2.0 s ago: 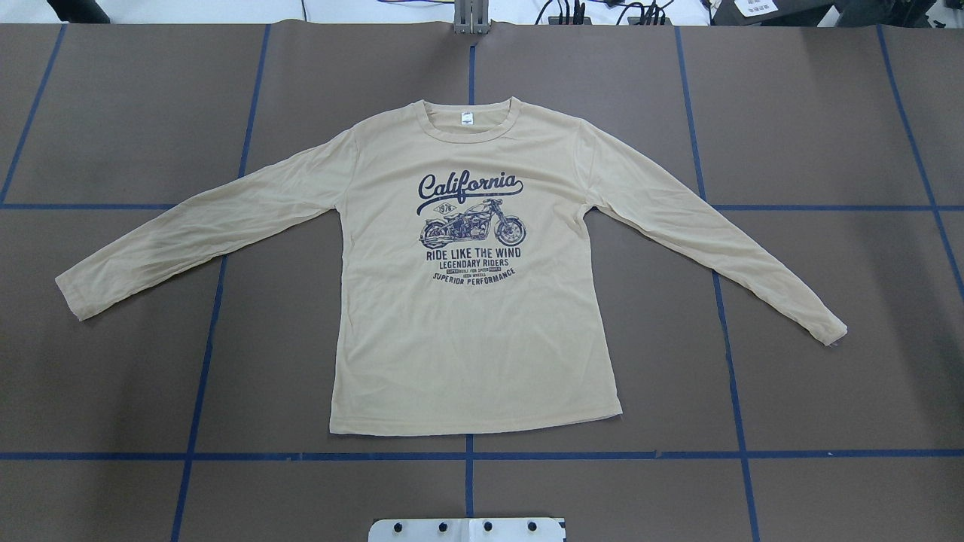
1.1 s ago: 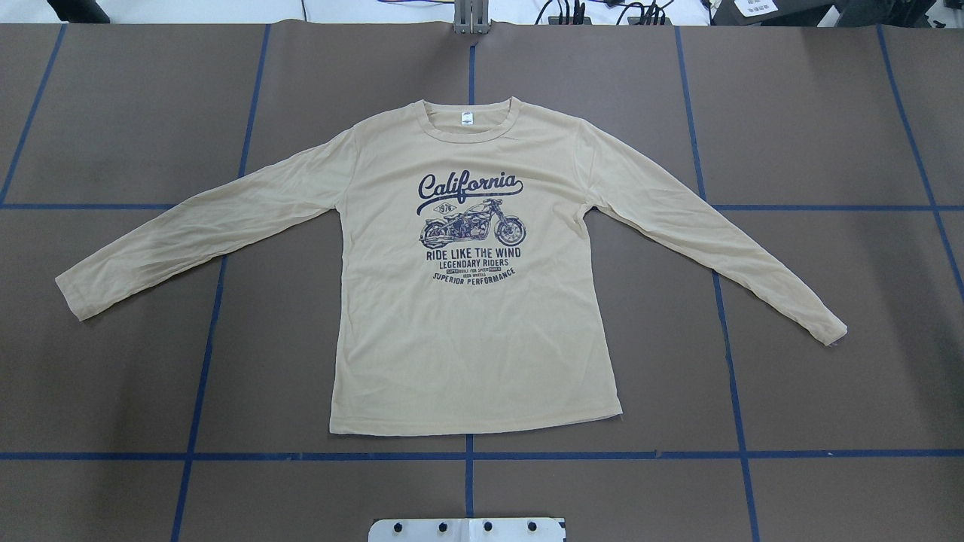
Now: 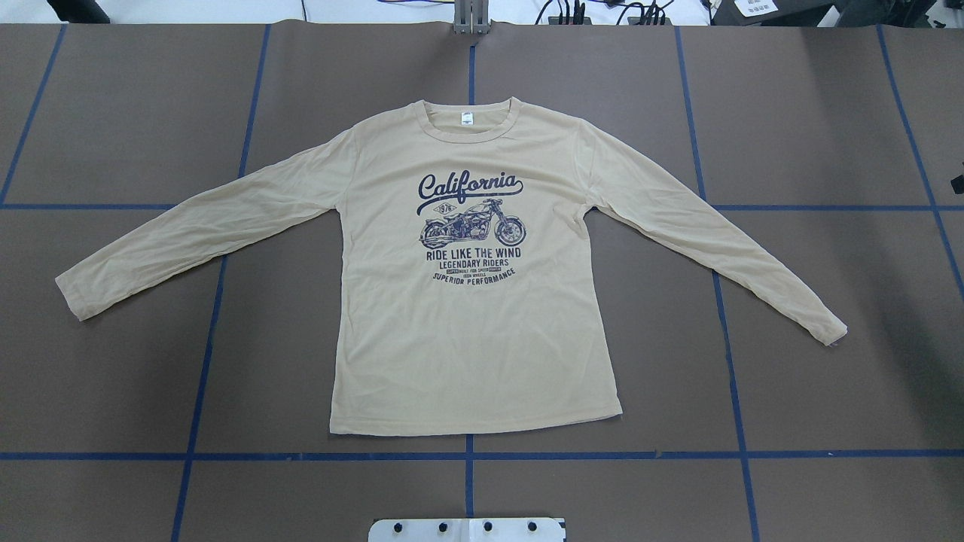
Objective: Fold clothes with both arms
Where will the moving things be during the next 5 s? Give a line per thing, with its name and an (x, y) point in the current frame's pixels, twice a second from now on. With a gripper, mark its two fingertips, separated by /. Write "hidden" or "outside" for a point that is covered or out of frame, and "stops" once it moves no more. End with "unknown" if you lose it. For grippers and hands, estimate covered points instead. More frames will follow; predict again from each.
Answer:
robot's right gripper: (940, 182)/outside (867, 193)/(916, 185) (823, 221)/(873, 221) (815, 267)/(867, 267) (811, 302)/(863, 297) (807, 315)/(857, 310) (805, 319)/(849, 315) (812, 324)/(851, 321) (814, 328)/(853, 325) (818, 327)/(841, 325) (818, 319)/(820, 319)

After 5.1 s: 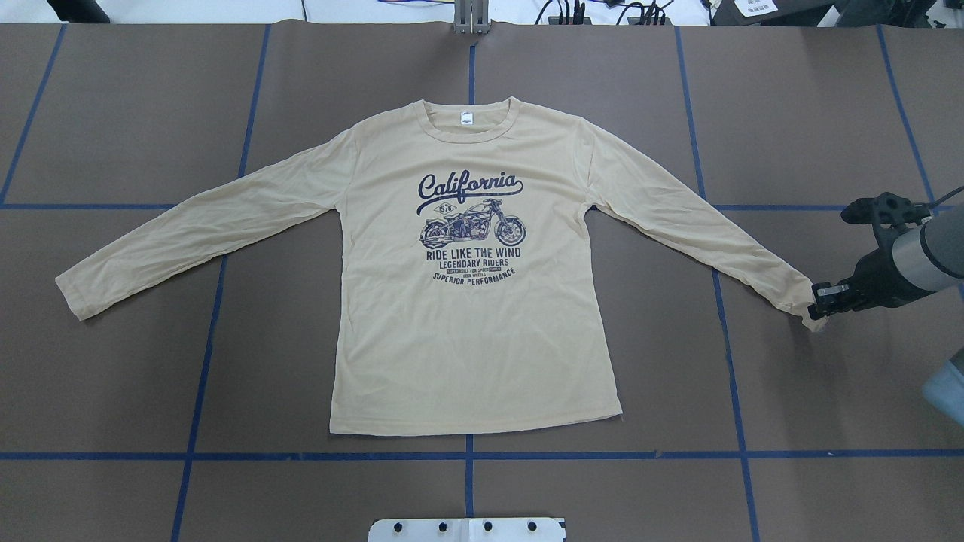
cream long-sleeve shirt: (459, 263) (458, 262) (452, 261) (446, 261) (440, 261) (437, 263) stops
robot's right gripper: (815, 317)/(817, 316) (800, 257)/(801, 257) (736, 157)/(737, 158) (627, 57)/(629, 58) (506, 25)/(509, 26) (439, 84)/(441, 84) (391, 95)/(394, 96) (350, 124)/(352, 124) (334, 139)/(358, 137) (316, 138)/(376, 132) (331, 140)/(394, 134)

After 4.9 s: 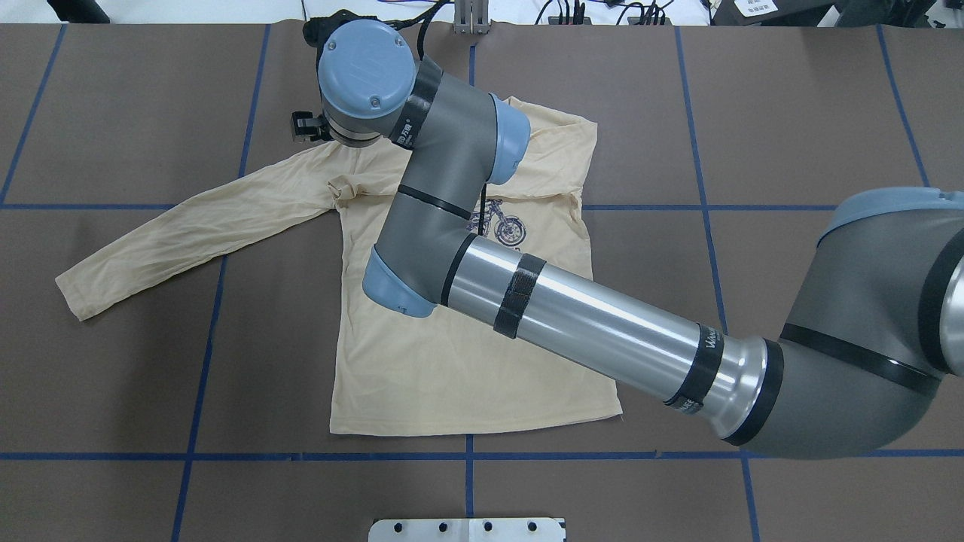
cream long-sleeve shirt: (434, 267) (434, 267) (434, 267) (434, 267) (434, 267) (434, 267) (434, 267) (434, 267) (437, 266) (443, 263) (454, 263)
robot's left gripper: outside outside/(15, 159) (8, 236)/(65, 232) (26, 275)/(81, 269) (32, 282)/(81, 277) (46, 285)/(89, 282) (64, 284)/(80, 282) (78, 282)/(79, 282) (103, 270)/(104, 270) (152, 161)/(153, 161) (252, 71)/(253, 70)
robot's right gripper: (327, 139)/(390, 133) (406, 145)/(468, 142) (538, 178)/(601, 171) (616, 209)/(680, 195) (630, 219)/(694, 205) (635, 222)/(699, 208) (635, 222)/(700, 208) (639, 223)/(703, 209) (678, 244)/(743, 231) (718, 267)/(784, 254) (753, 281)/(815, 265)

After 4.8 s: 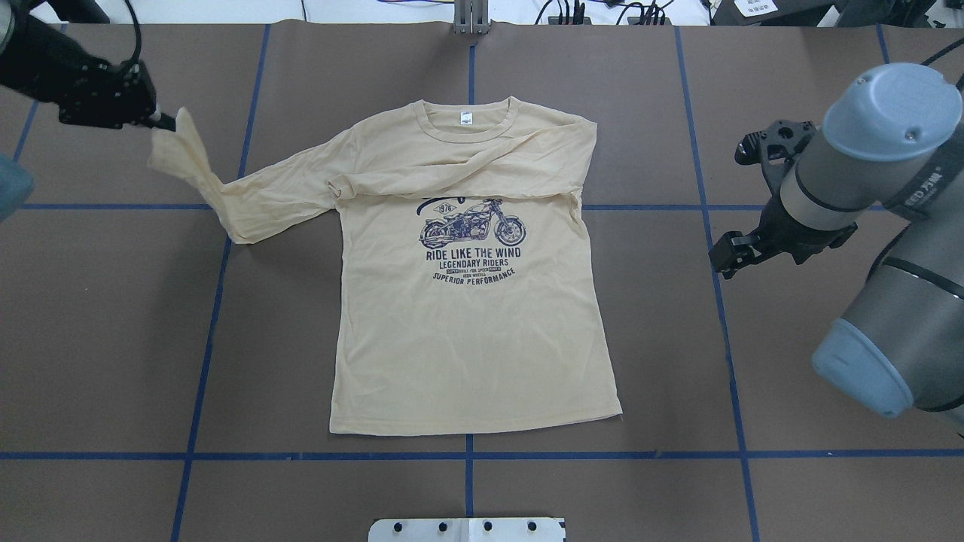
cream long-sleeve shirt: (447, 262) (463, 265) stops
robot's left gripper: (206, 93)/(207, 92) (352, 64)/(353, 63) (441, 83)/(442, 82) (494, 111)/(495, 110) (534, 165)/(534, 164) (538, 188)/(551, 179) (536, 199)/(583, 168) (502, 201)/(550, 172) (412, 224)/(467, 202) (367, 233)/(425, 210) (362, 234)/(424, 211)
robot's right gripper: (740, 280)/(803, 265) (763, 278)/(824, 262) (764, 276)/(825, 261) (764, 275)/(825, 260) (760, 273)/(820, 259) (756, 274)/(816, 260) (746, 269)/(806, 256) (721, 263)/(780, 252) (652, 299)/(710, 298) (601, 359)/(657, 360) (582, 393)/(635, 391)

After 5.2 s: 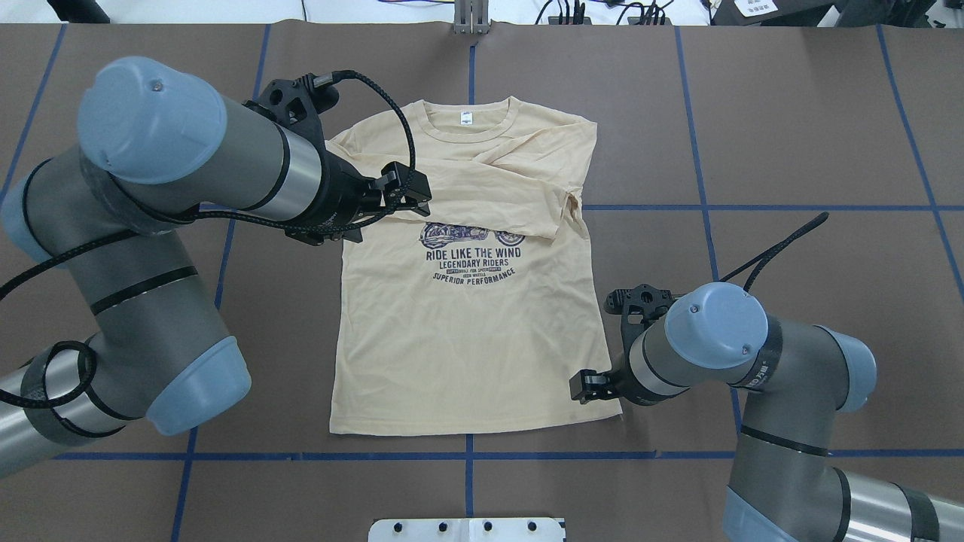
robot's left gripper: (362, 233)/(424, 210) (363, 232)/(425, 209) (363, 232)/(424, 208) (361, 231)/(422, 208) (360, 231)/(422, 207) (360, 230)/(422, 206) (345, 249)/(407, 226) (320, 341)/(376, 323) (319, 399)/(371, 383) (325, 413)/(373, 399) (325, 419)/(367, 406)
robot's right gripper: (582, 397)/(634, 396) (586, 401)/(635, 400) (588, 408)/(630, 407) (590, 411)/(626, 410) (599, 414)/(617, 413) (604, 416)/(606, 416) (596, 409)/(598, 409) (592, 399)/(594, 399) (594, 394)/(595, 394) stops

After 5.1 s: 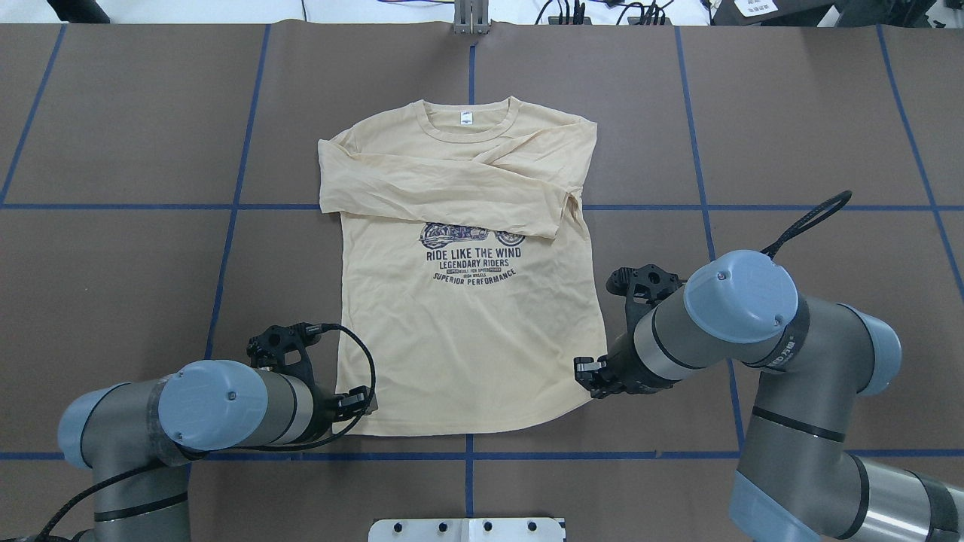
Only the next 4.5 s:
robot's left gripper: (324, 419)/(367, 407) (333, 419)/(361, 411) (357, 415)/(366, 413) (361, 412)/(361, 412) (343, 411)/(360, 406) (321, 417)/(365, 405) (321, 422)/(360, 411) (325, 422)/(358, 413) (333, 421)/(353, 416) (344, 419)/(345, 419)

